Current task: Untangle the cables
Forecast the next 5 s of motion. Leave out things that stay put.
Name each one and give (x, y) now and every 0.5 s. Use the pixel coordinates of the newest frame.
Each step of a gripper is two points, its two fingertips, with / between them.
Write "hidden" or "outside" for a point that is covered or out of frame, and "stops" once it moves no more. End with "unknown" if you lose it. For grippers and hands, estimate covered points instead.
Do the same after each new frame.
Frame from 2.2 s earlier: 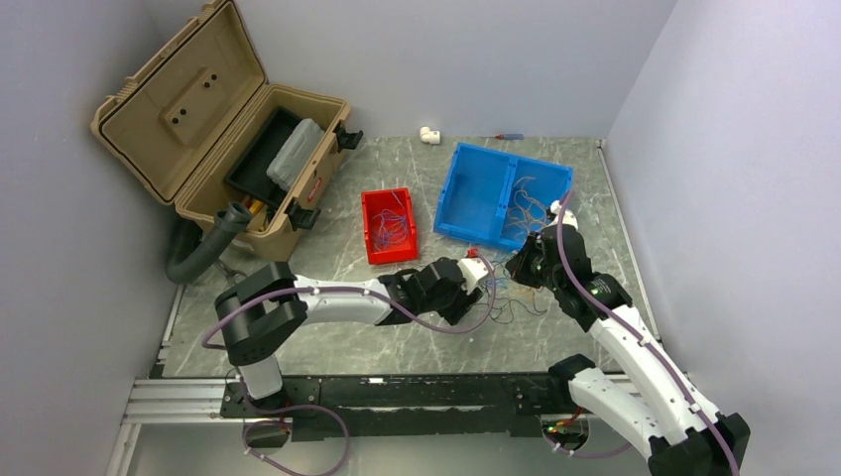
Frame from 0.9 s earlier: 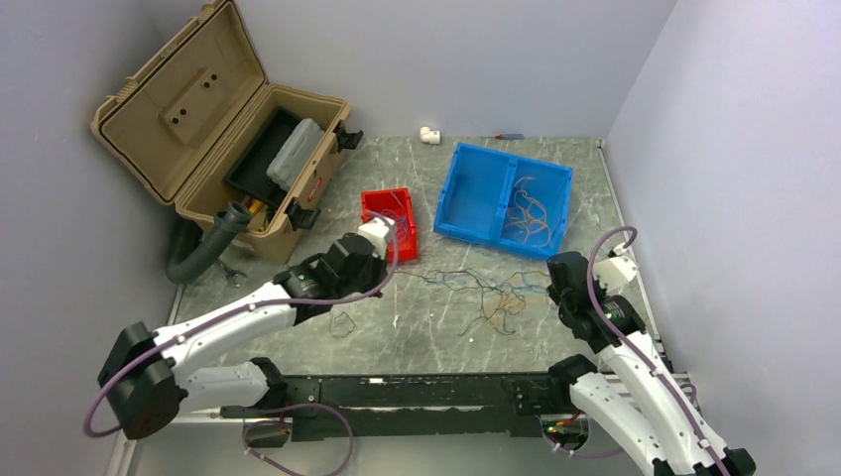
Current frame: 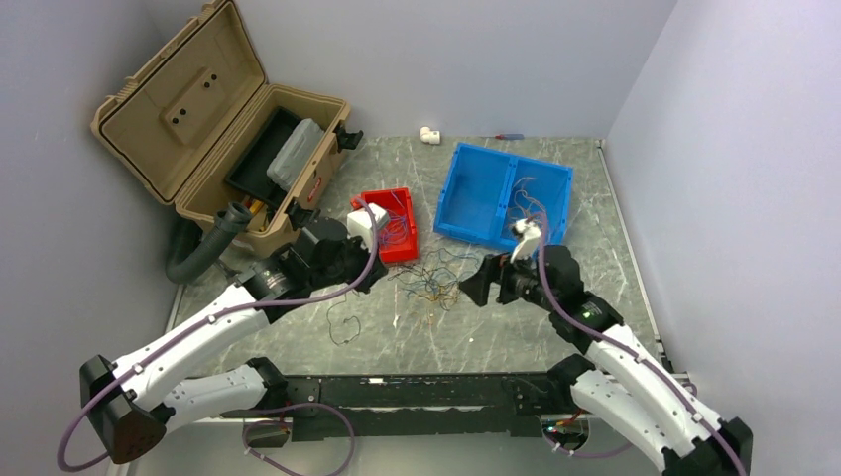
black cable: (386, 292) (380, 289) (372, 283) (377, 267) (388, 263) (323, 287) (280, 293) (305, 271) (365, 247) (429, 193) (478, 152)
black cable: (432, 281) (410, 292) (406, 290) (489, 271) (546, 277) (574, 286) (561, 289) (522, 288) (505, 295) stops
short black cable: (428, 292) (410, 302) (408, 300) (491, 277) (550, 281) (572, 290) (557, 295) (520, 296) (497, 300) stops
blue cable: (439, 276) (415, 288) (411, 285) (494, 267) (548, 281) (564, 293) (548, 295) (520, 293) (513, 301) stops
yellow cable: (436, 300) (414, 311) (406, 310) (494, 282) (554, 286) (565, 296) (551, 303) (527, 307) (523, 306) stops
robot's left gripper: (387, 270)/(387, 270) (385, 259)/(385, 259) (374, 245)/(374, 245) (317, 225)/(317, 225) (304, 231)/(304, 231) (263, 233)/(263, 233) (237, 232)/(237, 232) (318, 219)/(318, 219) (369, 174)/(369, 174) (435, 121)/(435, 121) (489, 97)/(489, 97)
robot's right gripper: (460, 285)/(487, 276) (406, 294)/(429, 267) (403, 278)/(413, 271) (522, 268)/(522, 268) (574, 288)/(574, 289) (595, 299)/(595, 299) (603, 296)/(603, 296) (539, 258)/(569, 276) (512, 253)/(549, 262) (522, 249)/(558, 258) (541, 244)/(577, 257)

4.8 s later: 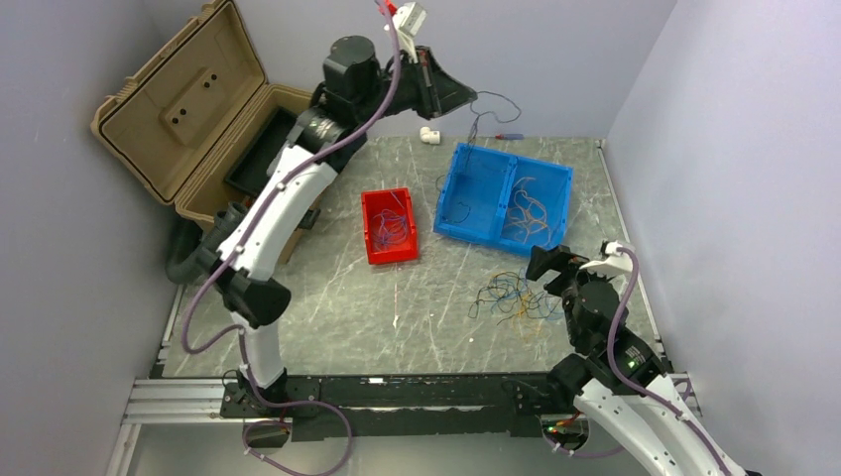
black cable: (472, 156) (473, 167) (463, 194) (466, 204) stops
black cable: (506, 295) (506, 295) (506, 295) (506, 295) (506, 295) (505, 295) (496, 297) (457, 310) (430, 319) stops
short black cable: (497, 300) (497, 300) (497, 300) (497, 300) (497, 300) (496, 300) (489, 302) (443, 318) (413, 328) stops
blue cable: (518, 301) (518, 301) (518, 301) (518, 301) (517, 301) (515, 301) (506, 300) (467, 314) (439, 320) (437, 315) (435, 309)
yellow cable: (520, 301) (520, 301) (520, 301) (520, 301) (520, 301) (520, 301) (513, 305) (475, 322) (449, 331) (446, 328) (443, 324)
robot's left gripper: (476, 95)/(476, 95) (489, 105)/(489, 105) (474, 142)/(474, 142) (458, 176)/(470, 177) (433, 174)/(465, 184) (424, 267)/(453, 287) (442, 290)/(470, 312) (430, 286)/(460, 307) (413, 290)/(444, 310) (388, 292)/(423, 305) (381, 298)/(415, 309)
robot's right gripper: (535, 246)/(571, 258) (547, 244)/(582, 257) (547, 246)/(581, 260) (545, 247)/(579, 262) (521, 258)/(557, 270) (508, 282)/(541, 297) (509, 302)/(532, 316) (483, 306)/(483, 306) (458, 290)/(482, 294) (454, 307)/(482, 306) (445, 307)/(470, 306)

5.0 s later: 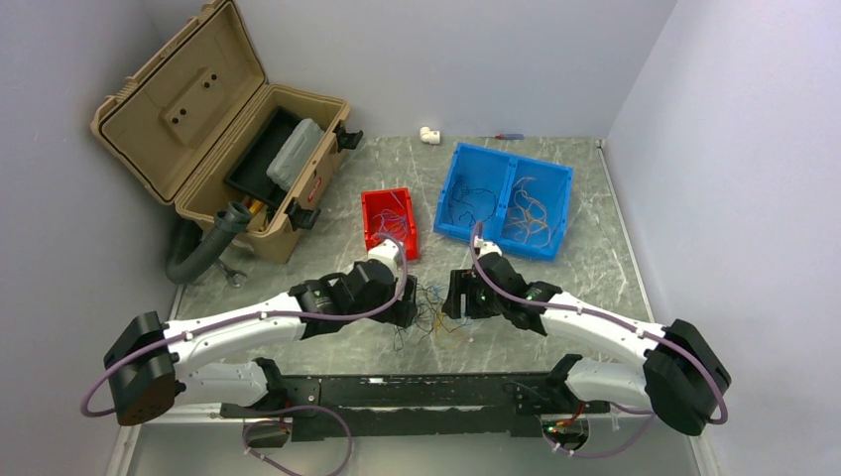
black cable: (427, 313) (431, 308) (445, 282) (460, 251) (459, 252) (465, 257) (478, 258) (505, 256) (482, 276) (458, 285) (456, 302)
short black cable: (413, 326) (413, 325) (430, 303) (456, 274) (459, 284) (454, 288) (443, 288) (399, 273) (360, 266) (327, 276) (300, 279)
blue cable: (435, 309) (439, 304) (448, 284) (455, 262) (451, 263) (455, 272) (459, 282) (451, 292) (417, 288) (366, 279) (344, 293)
yellow cable: (443, 323) (445, 318) (451, 295) (454, 268) (451, 268) (442, 274) (430, 278) (410, 275) (385, 273) (329, 264) (293, 264)
robot's left gripper: (381, 299)/(415, 310) (387, 304)/(417, 315) (385, 284)/(416, 297) (387, 253)/(419, 274) (399, 243)/(430, 268) (426, 246)/(447, 262) (429, 292)/(436, 296) (418, 302)/(419, 302) (386, 293)/(386, 293) (294, 268)/(294, 268) (276, 272)/(276, 272)
robot's right gripper: (444, 308)/(469, 306) (465, 299)/(467, 299) (464, 271)/(464, 271) (468, 221)/(468, 221) (463, 226)/(463, 226) (462, 230)/(463, 229) (518, 195)/(519, 195) (567, 182)/(568, 182) (550, 225)/(550, 225) (572, 280)/(572, 280) (577, 278)/(577, 278)

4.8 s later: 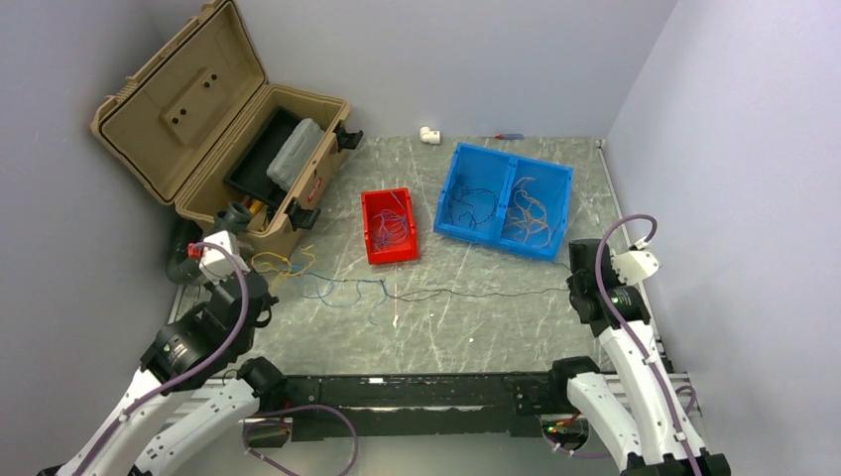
black cable: (467, 293) (434, 319) (433, 314) (454, 301) (476, 299) (527, 299) (578, 300) (564, 297) (517, 266) (524, 296) (511, 297)
short black cable: (292, 280) (317, 278) (319, 269) (311, 265) (292, 264) (244, 271) (196, 277) (242, 289) (308, 303) (327, 306) (330, 306)
blue cable: (342, 291) (348, 299) (349, 288) (347, 283) (327, 281) (269, 280) (212, 279) (271, 288) (331, 288) (343, 287) (347, 287)
yellow cable: (282, 266) (315, 261) (324, 257) (317, 248) (298, 246) (263, 251) (229, 255) (270, 252) (312, 255) (323, 258) (327, 259)
robot's left gripper: (260, 276)/(260, 276) (309, 263)/(309, 263) (312, 251)/(312, 251) (308, 241)/(308, 241) (292, 237)/(292, 237) (242, 249)/(242, 249) (201, 265)/(201, 265) (247, 256)/(247, 256) (303, 253)/(303, 253) (312, 255)/(312, 255) (321, 257)/(321, 257)
robot's right gripper: (589, 283)/(589, 283) (504, 264)/(534, 273) (421, 320)/(437, 296) (389, 335)/(404, 307) (390, 330)/(390, 330) (521, 260)/(521, 260) (583, 279)/(583, 279) (561, 251)/(561, 251) (485, 201)/(485, 201) (493, 251)/(493, 251) (476, 256)/(476, 256)

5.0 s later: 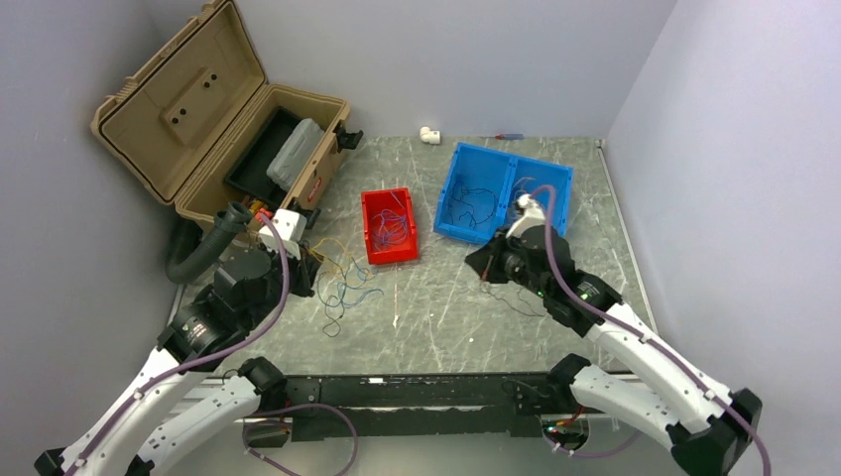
black cable: (510, 297) (476, 285) (470, 302) (467, 313) (467, 313) (467, 313) (465, 313) (455, 308) (454, 256) (460, 225) (466, 214)
robot's right gripper: (467, 257)/(467, 258) (443, 234)/(443, 234) (471, 270)/(503, 277) (489, 284)/(522, 295) (469, 282)/(496, 292) (452, 296)/(480, 300) (450, 303)/(478, 300) (469, 303)/(469, 303) (464, 246)/(465, 246) (458, 195)/(458, 195) (468, 194)/(468, 194)

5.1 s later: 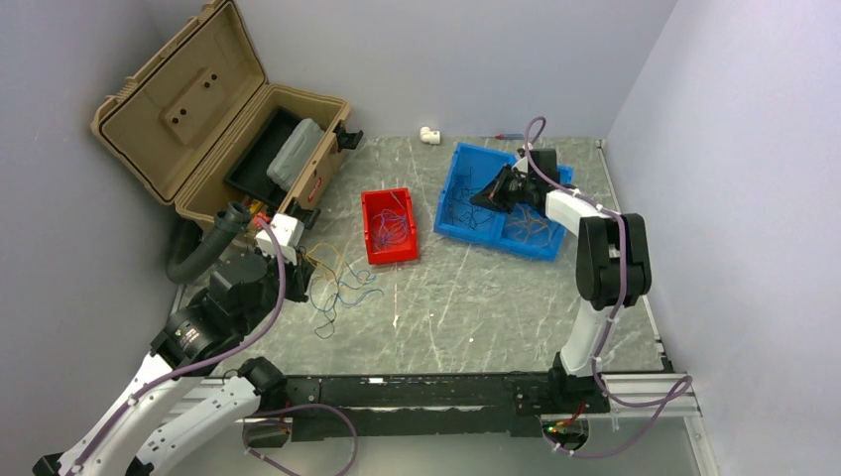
short black cable: (325, 308) (325, 308) (325, 308) (325, 308) (325, 309) (347, 318) (367, 321) (370, 320) (324, 299) (311, 292) (315, 291)
blue cable: (344, 289) (344, 289) (344, 289) (344, 289) (345, 289) (365, 300) (391, 310) (395, 306) (458, 288) (480, 265) (479, 242)
yellow cable: (322, 267) (322, 267) (322, 267) (322, 266) (323, 267) (353, 273) (380, 276) (382, 272) (329, 253) (311, 247) (311, 246)
robot's left gripper: (315, 262)/(315, 262) (314, 261)/(314, 261) (313, 260)/(313, 260) (313, 260)/(313, 260) (314, 262)/(314, 262) (346, 267)/(346, 267) (373, 268)/(373, 268) (376, 267)/(376, 267) (328, 255)/(328, 255) (257, 254)/(257, 254) (286, 251)/(286, 251)
robot's right gripper: (470, 201)/(470, 201) (485, 190)/(485, 190) (476, 202)/(476, 202) (472, 202)/(482, 202) (474, 167)/(497, 170) (465, 231)/(491, 226) (429, 292)/(440, 264) (406, 299)/(408, 292) (472, 250)/(472, 250) (551, 259)/(551, 259) (503, 248)/(503, 249)

